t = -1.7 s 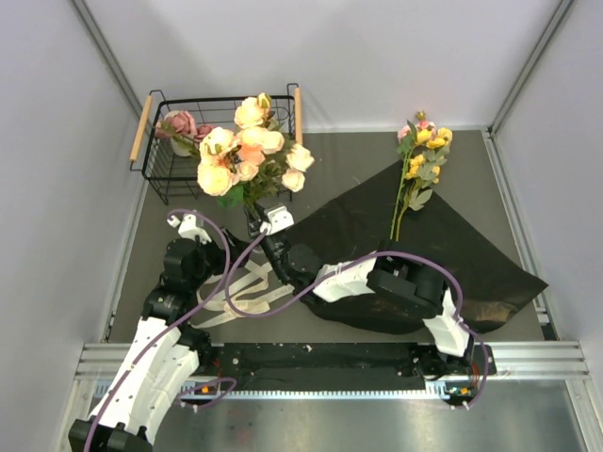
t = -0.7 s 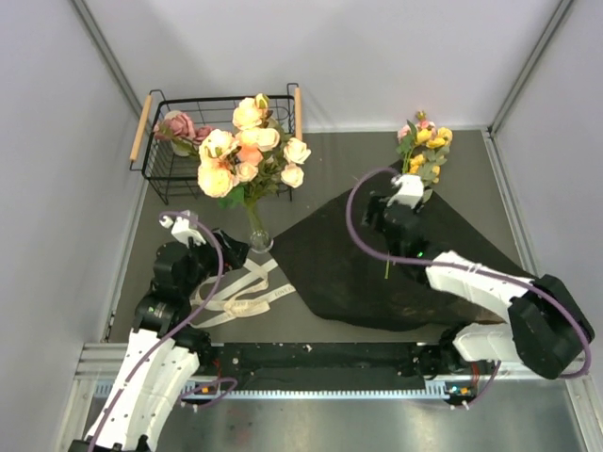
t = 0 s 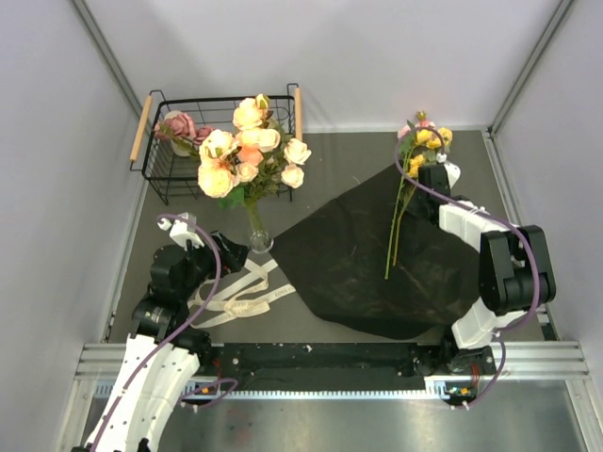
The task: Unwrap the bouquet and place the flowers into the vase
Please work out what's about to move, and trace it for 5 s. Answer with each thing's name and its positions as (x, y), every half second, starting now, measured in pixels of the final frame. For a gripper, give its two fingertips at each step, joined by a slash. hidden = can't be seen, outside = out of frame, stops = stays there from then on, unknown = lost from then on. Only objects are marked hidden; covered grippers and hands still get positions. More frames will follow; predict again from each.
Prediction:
pink rose stem: (404, 175) (404, 175) (404, 174) (404, 153) (396, 95) (380, 86) (350, 83) (246, 83) (217, 83) (214, 84) (215, 79)
robot's left gripper: (225, 252)/(248, 246) (225, 253)/(249, 247) (225, 253)/(249, 247) (224, 256)/(248, 250) (224, 256)/(248, 250) (224, 256)/(248, 250) (225, 255)/(249, 249) (224, 256)/(248, 250) (222, 251)/(246, 245) (190, 220)/(215, 220) (201, 141)/(229, 148)
robot's right gripper: (411, 207)/(417, 210) (395, 174)/(406, 177) (401, 180)/(401, 180) (398, 163)/(398, 163) (397, 115)/(397, 115) (377, 133)/(377, 133) (331, 150)/(331, 150) (239, 149)/(239, 149) (230, 139)/(230, 139) (226, 142)/(226, 142) (225, 142)/(225, 142)

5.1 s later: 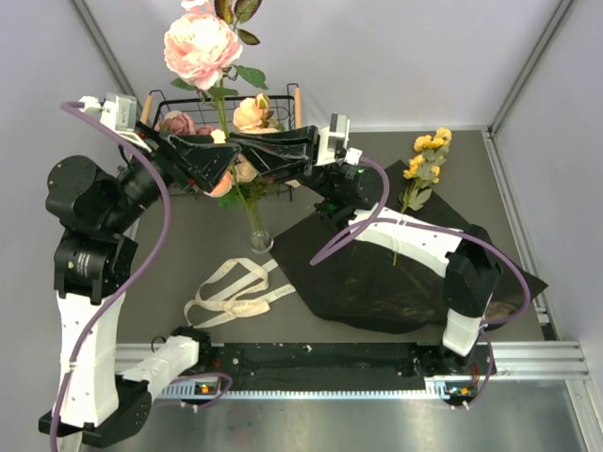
pink rose stem: (216, 77) (203, 85) (192, 87) (182, 89) (173, 90) (171, 94) (179, 97) (194, 98) (203, 100) (211, 108) (222, 125)
robot's left gripper: (210, 136)/(236, 144) (200, 126)/(224, 141) (212, 121)/(223, 127) (218, 132)/(218, 132) (205, 143)/(205, 143) (203, 139)/(203, 139) (205, 133)/(205, 133) (214, 130)/(214, 130) (220, 129)/(220, 129) (225, 135)/(225, 135) (236, 160)/(236, 160)
robot's right gripper: (227, 138)/(227, 138) (221, 147)/(221, 147) (219, 151)/(219, 151) (250, 188)/(256, 152) (268, 223)/(277, 198) (255, 242)/(271, 216) (242, 219)/(259, 197) (241, 216)/(250, 203) stops

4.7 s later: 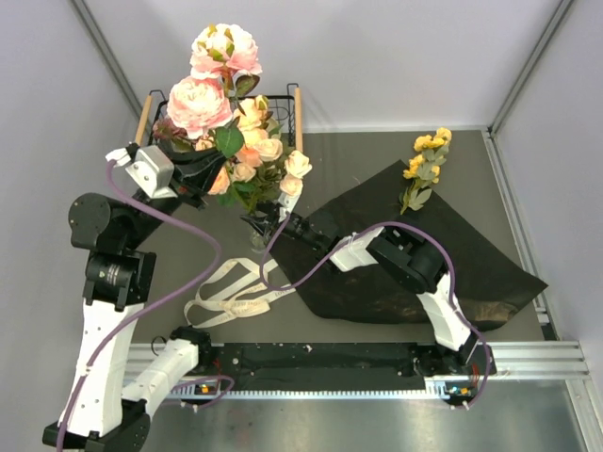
pink rose stem: (219, 115) (225, 134) (231, 153) (230, 150) (234, 163) (232, 174) stops
yellow flower stem: (420, 179) (420, 179) (420, 179) (420, 179) (420, 179) (420, 179) (420, 179) (420, 179) (420, 179) (418, 179) (403, 146)
robot's left gripper: (229, 146)/(229, 146) (241, 169)/(241, 169) (243, 184)/(243, 184) (244, 183)/(244, 183) (240, 184)/(250, 190) (225, 189)/(254, 206) (192, 218)/(226, 227) (201, 227)/(234, 236) (216, 227)/(245, 239) (229, 236)/(254, 250) (257, 234)/(272, 247)
robot's right gripper: (241, 214)/(247, 205) (241, 214)/(246, 205) (240, 214)/(245, 205) (239, 214)/(244, 205) (239, 213)/(244, 204) (239, 213)/(244, 203) (235, 222)/(251, 197) (287, 214)/(312, 192) (398, 185)/(424, 197) (394, 209)/(405, 218) (400, 197)/(400, 197)

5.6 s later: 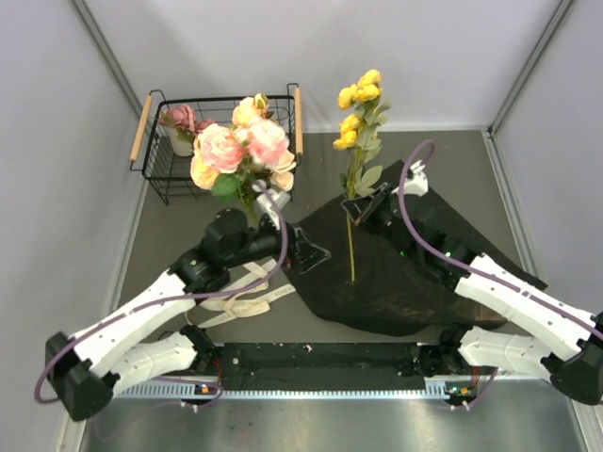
pink rose stem: (243, 168) (237, 173) (239, 170) (237, 169) (236, 169) (236, 169) (236, 169) (230, 170) stops
yellow flower stem: (359, 153) (367, 169) (371, 153) (368, 167) (377, 169) (387, 171) (391, 151) (322, 156) (298, 155) (301, 148) (302, 141)
robot's left gripper: (308, 236)/(328, 252) (337, 247)/(343, 251) (331, 249)/(331, 249) (327, 269)/(327, 269) (323, 273)/(323, 273) (323, 282)/(323, 282) (298, 257)/(308, 268) (196, 244)/(218, 238) (216, 254)/(244, 247) (233, 233)/(259, 232) (237, 218)/(262, 222)
robot's right gripper: (346, 202)/(346, 202) (341, 215)/(341, 215) (351, 202)/(376, 202) (347, 218)/(352, 201) (348, 228)/(348, 212) (346, 212)/(345, 208) (341, 196)/(341, 196) (270, 184)/(270, 183) (255, 172)/(255, 172) (263, 169)/(264, 169) (263, 170)/(263, 170)

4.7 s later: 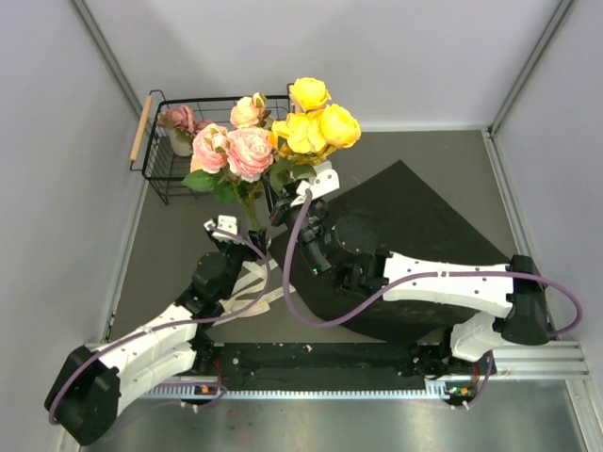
pink rose stem: (231, 170) (229, 169) (228, 167) (226, 167) (222, 169) (213, 174) (212, 172) (212, 171) (223, 171) stops
yellow flower stem: (303, 144) (301, 138) (299, 131) (285, 137) (275, 151) (261, 166) (257, 167) (254, 168) (264, 161) (267, 160) (270, 167)
robot's left gripper: (238, 224)/(263, 227) (239, 215)/(260, 218) (245, 212)/(257, 214) stops
robot's right gripper: (263, 172)/(263, 172) (261, 166)/(261, 166) (258, 155)/(258, 155) (253, 156)/(253, 156) (252, 172)/(252, 172) (247, 184)/(248, 184) (245, 186)/(246, 186) (252, 196)/(252, 196) (255, 197)/(256, 197) (253, 214)/(277, 204) (285, 229)/(315, 215)

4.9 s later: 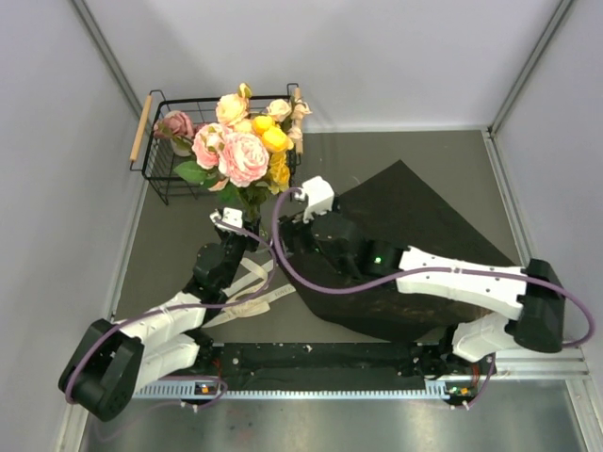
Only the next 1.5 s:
robot's left gripper: (247, 213)/(258, 215) (240, 213)/(263, 219) (230, 213)/(263, 218) (208, 227)/(238, 231)
robot's right gripper: (280, 228)/(311, 213) (299, 230)/(329, 217) (299, 232)/(329, 218) (359, 229)/(396, 223)

